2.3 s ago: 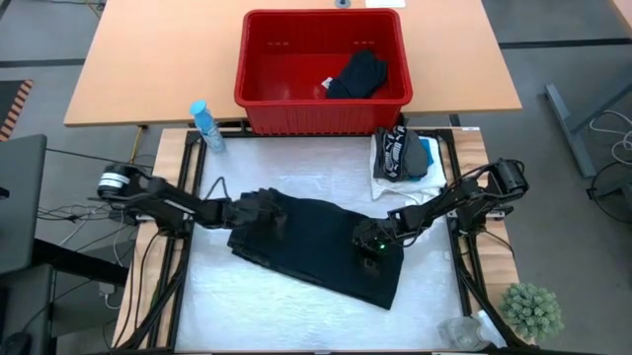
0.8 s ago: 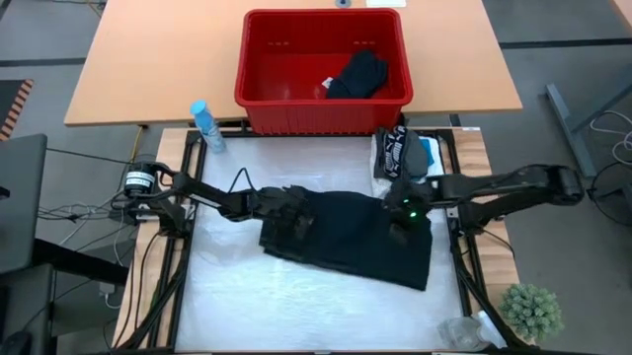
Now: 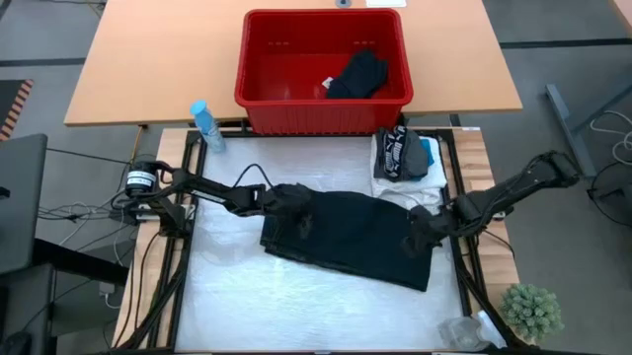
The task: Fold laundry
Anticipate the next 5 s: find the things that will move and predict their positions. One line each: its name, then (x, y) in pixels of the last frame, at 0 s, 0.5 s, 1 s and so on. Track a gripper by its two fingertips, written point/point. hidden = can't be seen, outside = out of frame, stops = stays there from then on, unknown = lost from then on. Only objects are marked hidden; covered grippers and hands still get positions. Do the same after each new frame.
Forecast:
black shorts: (349, 235) (341, 234) (335, 234) (334, 234) (333, 233) (332, 232) (331, 231) stops
robot's left gripper: (319, 214)/(319, 215) (295, 211)/(295, 211) (287, 209)/(287, 209) (310, 180)/(310, 180) (347, 217)/(347, 217) (349, 232)/(349, 232) (342, 234)/(342, 235) stops
robot's right gripper: (410, 247)/(412, 246) (412, 260)/(413, 260) (413, 259)/(414, 259) (412, 258)/(413, 257) (412, 257)/(413, 257) (407, 259)/(411, 256) (405, 238)/(417, 237) (406, 242)/(421, 242) (405, 249)/(421, 249) (403, 257)/(407, 257) (400, 254)/(402, 254)

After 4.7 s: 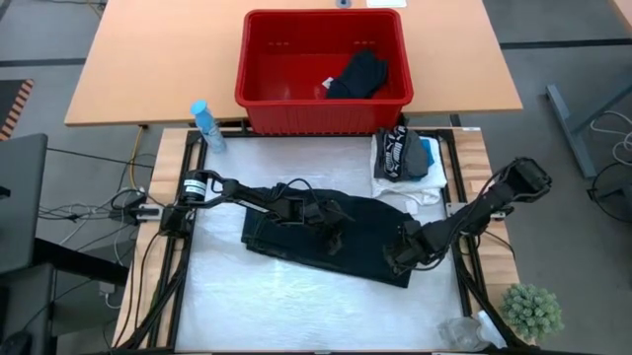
black shorts: (330, 233) (325, 230) (319, 227) (317, 225) (319, 224) (319, 223) (320, 222) (323, 221) (325, 221) (327, 219) (329, 216)
robot's left gripper: (338, 238)/(338, 238) (339, 237)/(339, 237) (344, 235)/(344, 235) (335, 209)/(335, 209) (309, 235)/(309, 235) (307, 241)/(307, 241) (330, 237)/(330, 237) (349, 211)/(349, 211) (356, 207)/(356, 207) (365, 196)/(365, 196) (353, 166)/(353, 166)
robot's right gripper: (404, 258)/(405, 258) (392, 250)/(394, 250) (365, 229)/(366, 228) (377, 224)/(378, 223) (380, 223)/(381, 223) (373, 226)/(374, 226) (356, 212)/(357, 212) (364, 218)/(365, 217) (365, 221)/(366, 221) (367, 226)/(368, 225) (372, 229)/(373, 228)

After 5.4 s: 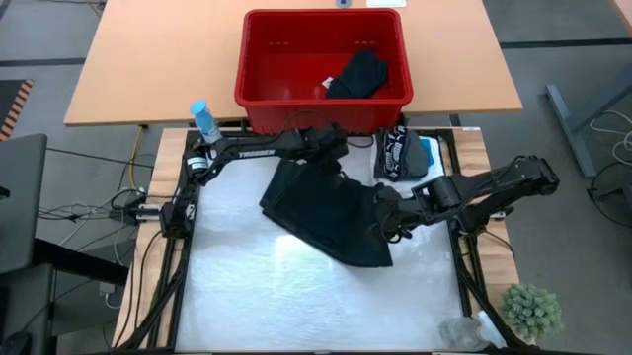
black shorts: (330, 214) (332, 214) (333, 214) (329, 213) (323, 210) (335, 211) (338, 210) stops
robot's left gripper: (339, 168)/(339, 168) (333, 176)/(333, 176) (308, 213)/(308, 213) (312, 227)/(312, 227) (317, 230)/(317, 230) (331, 238)/(331, 238) (330, 235)/(330, 235) (309, 215)/(309, 215) (313, 225)/(313, 225) (321, 232)/(321, 232) (320, 231)/(320, 231)
robot's right gripper: (374, 232)/(375, 232) (389, 233)/(390, 232) (388, 234)/(389, 233) (372, 231)/(373, 231) (348, 216)/(348, 215) (333, 206)/(334, 205) (338, 199)/(339, 198) (339, 199)/(339, 198) (339, 199)/(340, 199) (329, 188)/(329, 187) (315, 192)/(315, 192)

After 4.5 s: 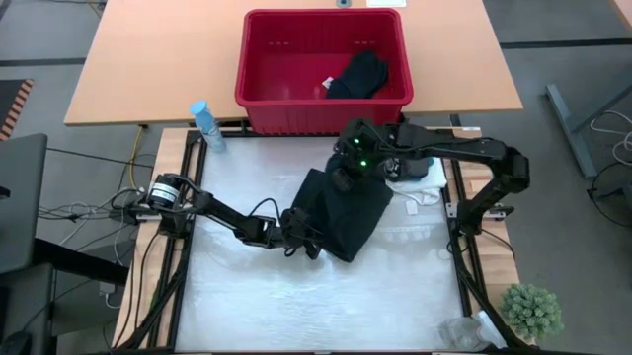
robot's right gripper: (329, 188)/(329, 187) (315, 192)/(315, 192) (309, 194)/(309, 194) (302, 192)/(304, 189) (304, 167)/(306, 164) (339, 176)/(340, 171) (339, 179)/(341, 170) (336, 184)/(337, 175) (336, 185)/(336, 180) (335, 166)/(335, 166) (331, 159)/(333, 154)

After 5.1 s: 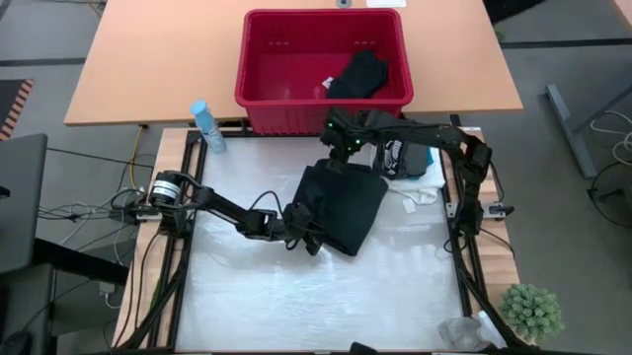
robot's left gripper: (321, 229)/(321, 229) (322, 229)/(322, 229) (323, 230)/(323, 230) (322, 221)/(322, 221) (316, 187)/(316, 187) (328, 221)/(328, 221) (320, 225)/(320, 225) (318, 228)/(318, 228) (316, 226)/(316, 226) (312, 227)/(312, 227) (304, 225)/(304, 225)
robot's right gripper: (331, 159)/(333, 152) (347, 177)/(349, 171) (343, 201)/(345, 196) (339, 204)/(342, 200) (331, 193)/(333, 188) (325, 176)/(327, 171) (313, 170)/(316, 162) (316, 175)/(318, 169) (321, 157)/(321, 157) (334, 146)/(336, 142) (364, 169)/(365, 165)

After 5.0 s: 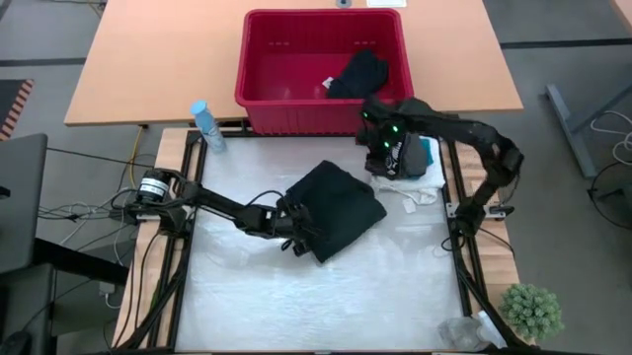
robot's left gripper: (304, 225)/(304, 225) (314, 207)/(314, 207) (342, 203)/(342, 203) (344, 226)/(344, 226) (332, 239)/(332, 239) (319, 198)/(319, 198) (292, 185)/(292, 185) (293, 176)/(293, 176) (305, 175)/(305, 175) (315, 213)/(315, 213) (320, 195)/(320, 195)
robot's right gripper: (364, 169)/(365, 165) (349, 189)/(350, 184) (354, 196)/(355, 192) (348, 183)/(349, 178) (324, 178)/(324, 175) (326, 183)/(326, 180) (325, 184)/(326, 180) (336, 172)/(336, 168) (349, 209)/(348, 205) (350, 219)/(349, 216) (343, 195)/(343, 191)

